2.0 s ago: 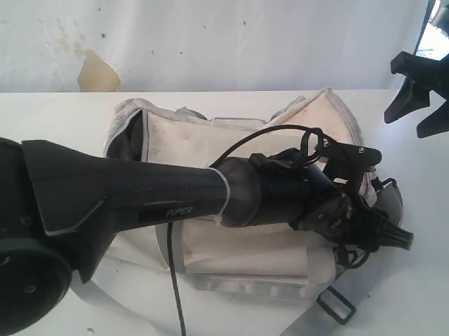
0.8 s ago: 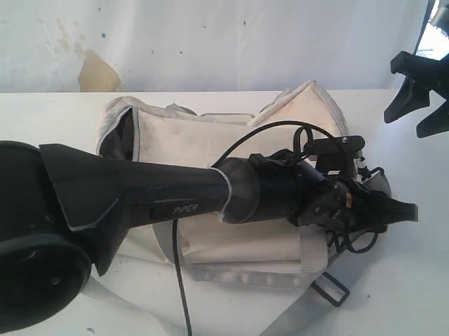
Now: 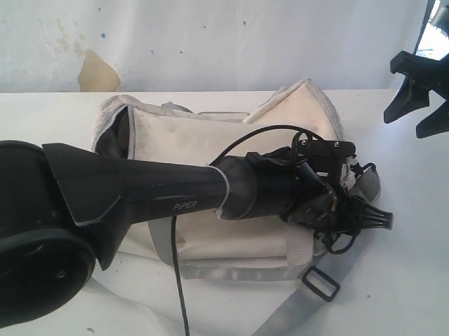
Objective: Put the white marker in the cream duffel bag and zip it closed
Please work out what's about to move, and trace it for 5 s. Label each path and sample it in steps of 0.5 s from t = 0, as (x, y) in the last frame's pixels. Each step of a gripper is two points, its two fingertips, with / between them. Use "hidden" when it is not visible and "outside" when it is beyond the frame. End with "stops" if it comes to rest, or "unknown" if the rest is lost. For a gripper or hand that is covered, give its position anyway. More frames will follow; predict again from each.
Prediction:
cream duffel bag: (220, 181) (218, 178) (215, 176) (214, 175) (214, 175) (213, 174) (209, 175) (203, 179) (192, 183) (178, 188) (178, 192)
robot's left gripper: (329, 218)/(362, 224) (329, 194)/(361, 197) (325, 206)/(327, 207) (304, 195)/(304, 195) (304, 187)/(304, 187) (244, 155)/(244, 155) (241, 159)/(241, 159) (240, 159)/(240, 159) (223, 161)/(223, 161) (202, 140)/(202, 140) (201, 139)/(201, 139)
robot's right gripper: (382, 120)/(413, 134) (383, 120)/(413, 134) (383, 120)/(413, 134) (355, 137)/(381, 152) (337, 181)/(347, 178) (318, 196)/(334, 189) (325, 179)/(327, 178) (306, 201)/(307, 201) (276, 179)/(277, 180) (235, 192)/(236, 194) (250, 169)/(276, 191)

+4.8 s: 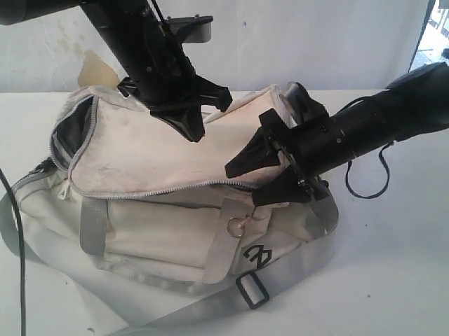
cream duffel bag: (178, 192) (178, 192) (178, 192) (178, 192) (180, 192) (193, 182) (205, 183) stops
robot's left gripper: (201, 139)/(201, 139) (179, 151)/(179, 151) (47, 127)/(94, 124) (43, 148)/(93, 143) (69, 163)/(102, 158) (103, 114)/(107, 113) (118, 117)/(129, 116) (92, 97)/(128, 92) (165, 157)/(203, 158) (244, 221)/(273, 226) (266, 242)/(306, 249)
robot's right gripper: (225, 175)/(250, 201) (276, 141)/(302, 161) (286, 108)/(318, 120) (271, 107)/(305, 114) (278, 123)/(291, 126) (308, 134)/(310, 135) (333, 147)/(335, 148) (309, 118)/(319, 127) (295, 117)/(322, 139) (315, 125)/(340, 149) (315, 126)/(340, 150)

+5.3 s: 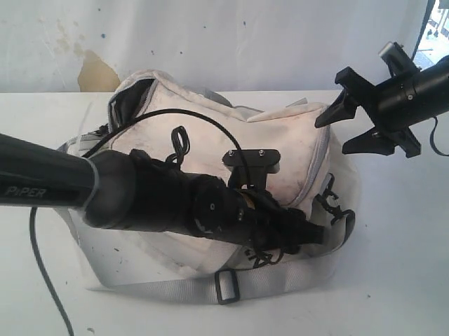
cream duffel bag: (205, 183) (206, 182) (206, 182) (206, 182) (206, 184) (207, 185) (213, 187) (235, 191) (257, 188) (275, 185) (276, 185)
robot's left gripper: (276, 236)/(315, 243) (280, 241)/(314, 243) (289, 226)/(306, 228) (285, 222)/(303, 227) (263, 234)/(279, 241) (175, 195)/(190, 201) (76, 162)/(91, 165) (49, 141)/(49, 141) (80, 129)/(80, 129) (120, 143)/(129, 148) (137, 159)/(151, 170)
robot's right gripper: (315, 126)/(340, 150) (315, 126)/(341, 150) (310, 134)/(335, 160) (304, 151)/(332, 173) (314, 165)/(316, 167) (311, 169)/(314, 171) (321, 178)/(324, 180) (388, 152)/(391, 153) (356, 132)/(379, 138) (352, 123)/(386, 130) (352, 109)/(386, 111)

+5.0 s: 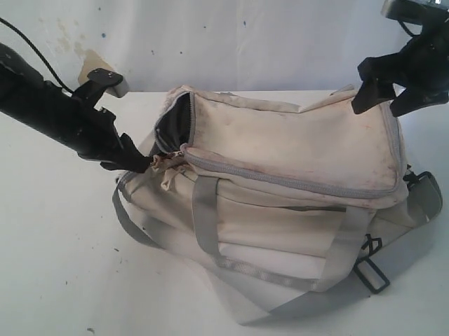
cream duffel bag: (276, 185) (276, 185) (276, 185) (276, 185) (274, 184) (269, 185) (264, 185) (260, 184) stops
robot's left gripper: (136, 159)/(150, 170) (145, 152)/(159, 174) (161, 157)/(174, 180) (167, 162)/(171, 173) (157, 127)/(162, 138) (155, 102)/(163, 113) (146, 88)/(156, 97) (140, 77)/(148, 89) (144, 60)/(152, 74) (149, 59)/(155, 74) (148, 48)/(155, 61)
robot's right gripper: (352, 110)/(387, 113) (331, 110)/(364, 107) (322, 112)/(355, 108) (283, 125)/(311, 115) (214, 157)/(237, 141) (189, 162)/(206, 147) (202, 162)/(203, 161) (202, 155)/(203, 154) (207, 140)/(208, 138) (212, 139)/(214, 138) (215, 136)/(216, 135)

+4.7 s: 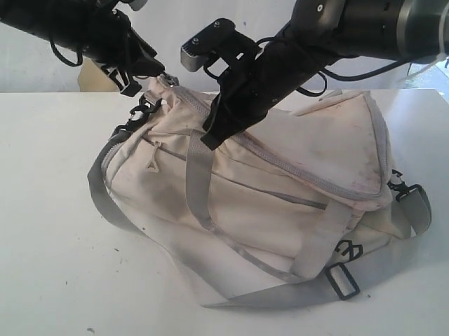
cream duffel bag: (258, 182) (259, 183) (260, 186) (262, 187) (258, 186) (238, 176) (225, 170) (224, 173) (226, 178) (230, 180) (231, 181)
robot's left gripper: (149, 55)/(156, 69) (153, 54)/(159, 67) (149, 76)/(149, 92) (157, 83)/(158, 97) (149, 95)/(158, 101) (128, 34)/(141, 38) (131, 34)/(143, 38) (119, 23)/(133, 25) (120, 49)/(133, 51) (104, 49)/(118, 52) (139, 29)/(150, 37)
robot's right gripper: (214, 137)/(215, 136) (217, 143)/(218, 142) (213, 160)/(214, 159) (218, 172)/(219, 170) (211, 176)/(212, 174) (190, 167)/(220, 145) (172, 152)/(204, 138) (196, 175)/(198, 174) (231, 193)/(233, 191) (231, 169)/(232, 167) (222, 188)/(223, 186)

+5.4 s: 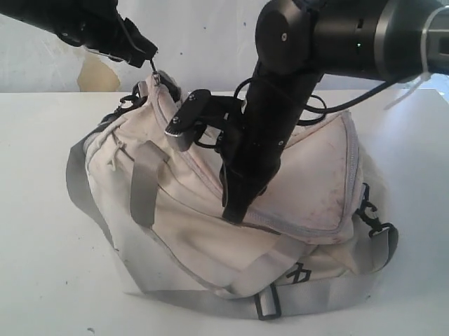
cream duffel bag: (235, 195) (239, 201) (235, 202) (232, 204) (232, 205) stops
robot's left gripper: (146, 46)/(156, 55) (153, 57)/(161, 68) (147, 61)/(155, 72) (138, 63)/(148, 72) (125, 84)/(150, 101) (103, 93)/(144, 104) (112, 124)/(154, 125) (106, 141)/(148, 142) (110, 153)/(152, 150) (117, 132)/(158, 127) (130, 152)/(134, 152)
robot's right gripper: (231, 211)/(231, 209) (231, 228)/(231, 225) (218, 226)/(218, 223) (216, 222)/(216, 219) (199, 245)/(222, 194) (211, 162)/(252, 140) (201, 104)/(239, 111) (195, 109)/(228, 124) (192, 109)/(220, 129) (195, 117)/(215, 134) (209, 123)/(209, 123)

